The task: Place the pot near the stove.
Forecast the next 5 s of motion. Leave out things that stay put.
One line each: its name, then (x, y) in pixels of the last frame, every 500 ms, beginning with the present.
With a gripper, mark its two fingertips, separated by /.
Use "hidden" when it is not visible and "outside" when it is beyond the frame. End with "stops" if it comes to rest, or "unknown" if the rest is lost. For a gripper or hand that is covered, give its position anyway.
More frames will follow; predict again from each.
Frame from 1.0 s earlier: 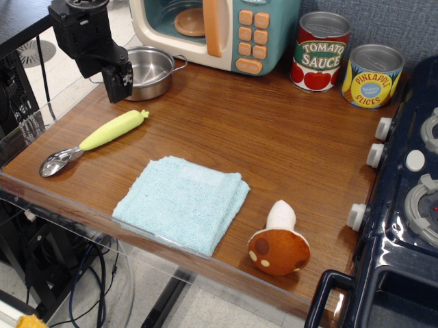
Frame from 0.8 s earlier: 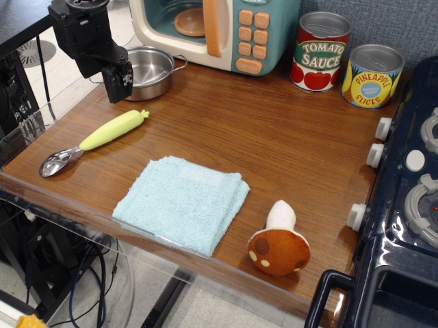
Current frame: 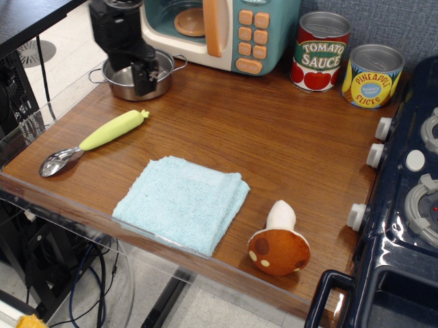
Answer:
small steel pot: (138, 73) (138, 73) (138, 72) (140, 67) (128, 59) (152, 48) (237, 70) (298, 110) (312, 124) (309, 120) (310, 120)
black robot gripper: (143, 94)/(117, 69) (158, 95)/(137, 73) (162, 99)/(147, 82) (158, 94)/(152, 87) (148, 85)/(143, 78) (177, 79)/(171, 72) (262, 111)/(256, 101) (313, 149)/(308, 139) (325, 161)/(320, 150) (322, 159)/(314, 144) (321, 165)/(300, 132)

